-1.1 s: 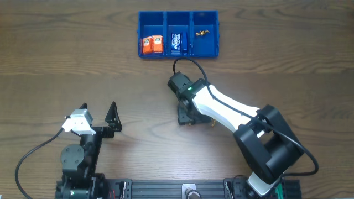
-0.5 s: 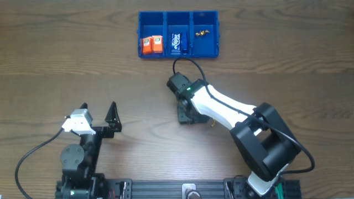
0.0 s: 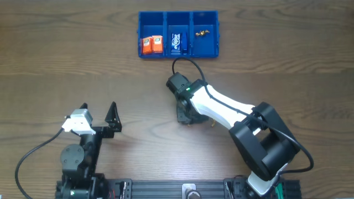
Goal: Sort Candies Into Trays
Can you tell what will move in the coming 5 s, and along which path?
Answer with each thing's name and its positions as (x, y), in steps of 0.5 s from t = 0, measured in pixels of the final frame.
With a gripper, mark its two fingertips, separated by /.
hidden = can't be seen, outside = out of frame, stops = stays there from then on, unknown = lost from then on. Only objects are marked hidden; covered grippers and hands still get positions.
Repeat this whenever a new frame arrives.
gold wrapped candy: (189, 118) hidden hidden hidden hidden (208, 41) (208, 41) (208, 41) (208, 41) (208, 41) hidden
gold wrapped candy: (213, 119) (213, 119) (213, 119) (213, 119) (213, 119) (213, 119) (213, 119) (213, 119) (212, 119) hidden (197, 47)
robot's right gripper: (189, 120)/(193, 120) (192, 102)/(196, 102) (205, 22)/(209, 22) (195, 36)/(214, 36) (203, 54)/(226, 54) (206, 114)/(225, 114) (205, 119)/(222, 120) (211, 120)/(217, 120) (212, 119)/(216, 119) (203, 31)/(208, 31) (204, 25)/(214, 25)

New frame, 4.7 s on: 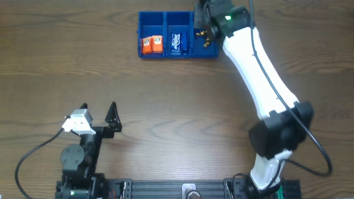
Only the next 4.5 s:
robot's right gripper: (206, 11)/(211, 11) (198, 26)/(221, 26) (223, 5)/(255, 7) (265, 47)/(304, 51) (266, 87)/(300, 93) (249, 99)/(279, 101) (246, 100)/(277, 100) stops

